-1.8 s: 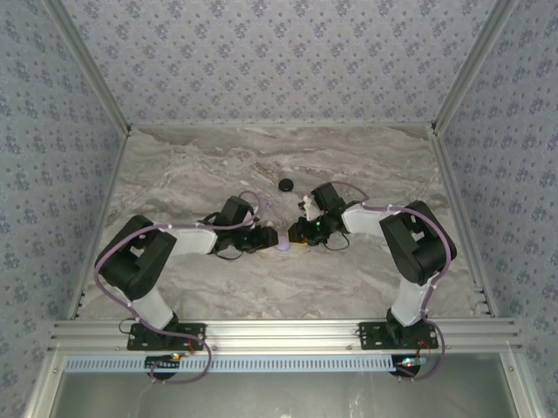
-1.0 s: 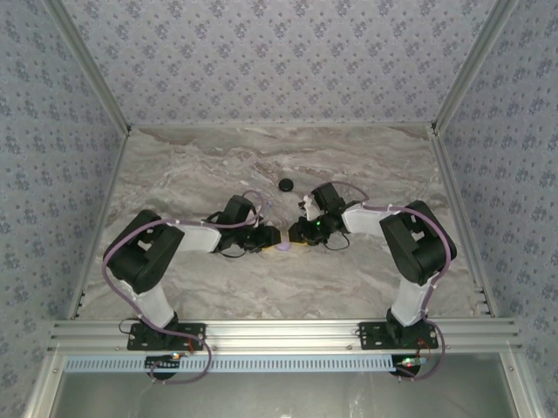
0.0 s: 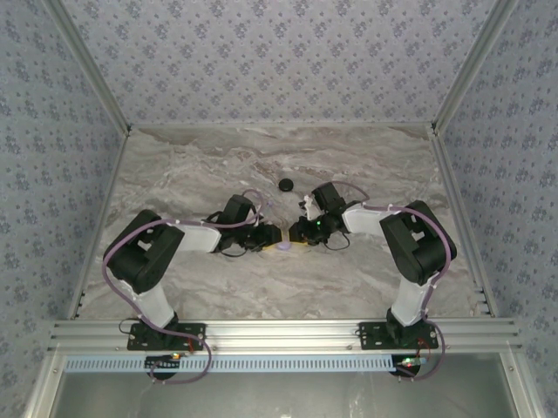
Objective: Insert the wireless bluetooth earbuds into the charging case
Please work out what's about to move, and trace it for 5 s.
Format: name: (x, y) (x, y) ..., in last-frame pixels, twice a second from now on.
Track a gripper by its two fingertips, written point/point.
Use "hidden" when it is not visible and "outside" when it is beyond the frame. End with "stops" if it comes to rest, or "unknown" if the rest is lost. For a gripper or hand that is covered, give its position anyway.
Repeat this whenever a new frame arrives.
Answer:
round purple charging case: (284, 243) (284, 244) (285, 243) (285, 228) (284, 202) (286, 200) (288, 202) (289, 202) (288, 202) (288, 199) (288, 197)
robot's left gripper: (277, 243)/(283, 240) (280, 245)/(286, 241) (281, 243)/(285, 241) (275, 223)/(278, 221) (281, 199)/(284, 200) (283, 201)/(285, 203) (286, 202)/(288, 203) stops
robot's right gripper: (288, 240)/(293, 241) (287, 238)/(292, 240) (288, 237)/(292, 239) (302, 214)/(309, 216) (301, 200)/(308, 198) (299, 199)/(303, 196) (293, 200)/(297, 197) (292, 201)/(294, 199) (292, 199)/(294, 198) stops

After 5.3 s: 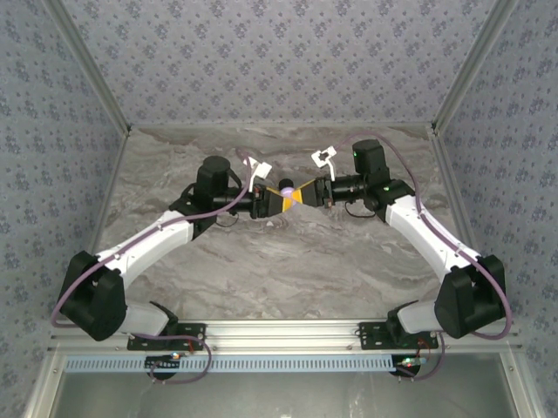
round purple charging case: (288, 197) (292, 226) (281, 265) (279, 256) (277, 245) (275, 228) stops
robot's left gripper: (287, 200)/(291, 203) (286, 202)/(289, 205) (285, 205)/(287, 208) (264, 227)/(271, 229) (258, 253)/(264, 253) (263, 249)/(269, 249) (259, 237)/(268, 236) (252, 224)/(262, 222) (257, 228)/(267, 226) (262, 227)/(265, 226) (263, 226)/(265, 226)
robot's right gripper: (293, 196)/(295, 194) (296, 197)/(303, 193) (304, 207)/(314, 203) (301, 243)/(311, 241) (284, 253)/(289, 252) (282, 247)/(286, 246) (286, 234)/(291, 234) (276, 219)/(283, 219) (274, 219)/(282, 219) (273, 222)/(281, 224) (271, 225)/(278, 227)

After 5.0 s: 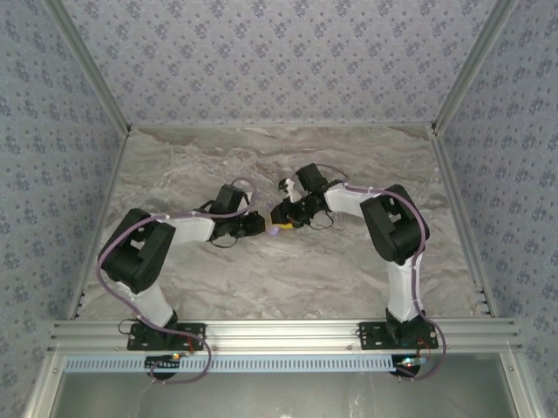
round purple charging case: (273, 229) (276, 230) (276, 229) (276, 227) (277, 229) (278, 231) (279, 248) (283, 266) (288, 271) hidden hidden
robot's left gripper: (262, 227)/(264, 227) (260, 232)/(263, 231) (260, 231)/(264, 230) (263, 229)/(269, 227) (267, 227)/(271, 227) (267, 228)/(271, 227) (269, 227)/(273, 226) (261, 230)/(267, 229) (267, 255)/(285, 263) (278, 256)/(297, 272) (277, 261)/(293, 276)
robot's right gripper: (270, 223)/(277, 225) (267, 219)/(273, 221) (277, 217)/(286, 219) (278, 222)/(289, 224) (276, 223)/(286, 225) (273, 221)/(282, 224) (271, 221)/(280, 223) (275, 223)/(284, 224) (312, 232)/(324, 233) (336, 225)/(349, 229) (338, 226)/(352, 230)

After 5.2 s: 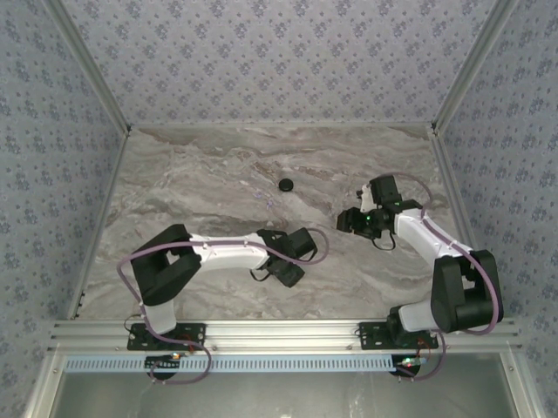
round purple charging case: hidden hidden (282, 203) (287, 194) (289, 193) (291, 196) (294, 198) hidden hidden (304, 244) (303, 242)
robot's left gripper: (280, 264)/(292, 276) (272, 247)/(285, 252) (278, 202)/(287, 199) (288, 191)/(293, 186) (289, 191)/(294, 187) (292, 194)/(297, 191) (287, 197)/(296, 193) (232, 196)/(254, 194) (220, 201)/(244, 199) (224, 206)/(247, 204) (269, 228)/(280, 229)
robot's right gripper: (339, 226)/(352, 230) (330, 224)/(343, 225) (307, 216)/(320, 203) (294, 210)/(304, 191) (287, 205)/(294, 182) (284, 206)/(290, 185) (287, 206)/(292, 191) (299, 215)/(308, 207) (300, 245)/(311, 239) (296, 243)/(311, 235) (317, 243)/(327, 240)

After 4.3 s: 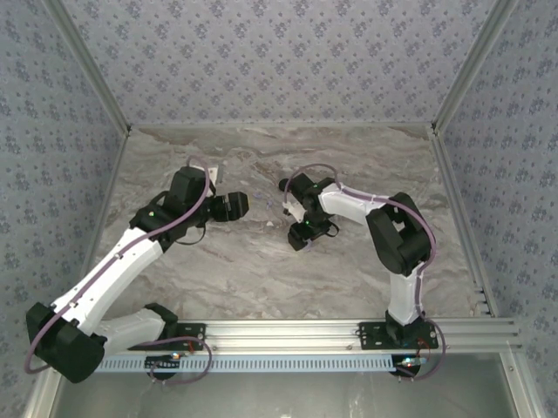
robot's left gripper: (220, 204)/(244, 202) (246, 218)/(263, 218) (284, 225)/(290, 225) (290, 232)/(294, 232) (284, 242)/(288, 243) (283, 249)/(288, 250) (287, 250)/(295, 251) (278, 239)/(289, 238) (280, 244)/(291, 241) (283, 248)/(294, 245) (288, 246)/(298, 243)
robot's right gripper: (298, 247)/(311, 238) (308, 235)/(323, 229) (317, 246)/(322, 246) (312, 243)/(316, 243) (307, 239)/(311, 239) (304, 238)/(309, 238) (298, 231)/(304, 230) (306, 226)/(315, 226) (299, 235)/(305, 236) (300, 239)/(305, 240) (299, 239)/(302, 240)

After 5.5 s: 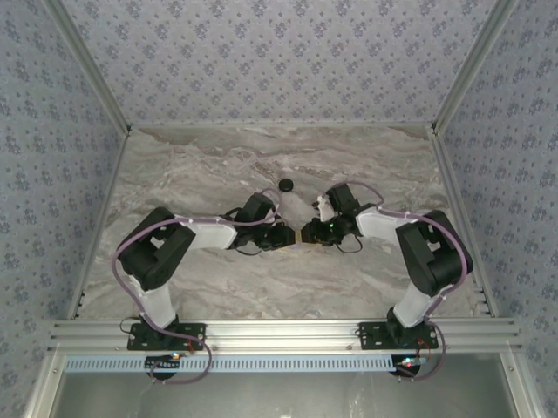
round purple charging case: (295, 238) (284, 208) (288, 207) (287, 205) (285, 202) (285, 201) (287, 203) (283, 206) (270, 204) (259, 203) (250, 207)
robot's left gripper: (291, 243)/(295, 241) (283, 211)/(285, 212) (287, 209)/(289, 211) (287, 210)/(289, 211) (287, 207)/(289, 210) (288, 207)/(289, 209) (289, 210)/(291, 213) (290, 217)/(291, 221) (275, 210)/(278, 213) (256, 210)/(259, 213) (251, 213)/(254, 216)
robot's right gripper: (301, 239)/(308, 240) (302, 204)/(309, 203) (296, 206)/(300, 201) (293, 211)/(295, 208) (292, 207)/(293, 205) (292, 205)/(293, 203) (291, 209)/(295, 203) (294, 203)/(300, 197) (304, 188)/(317, 185) (278, 203)/(289, 202) (266, 203)/(277, 202)

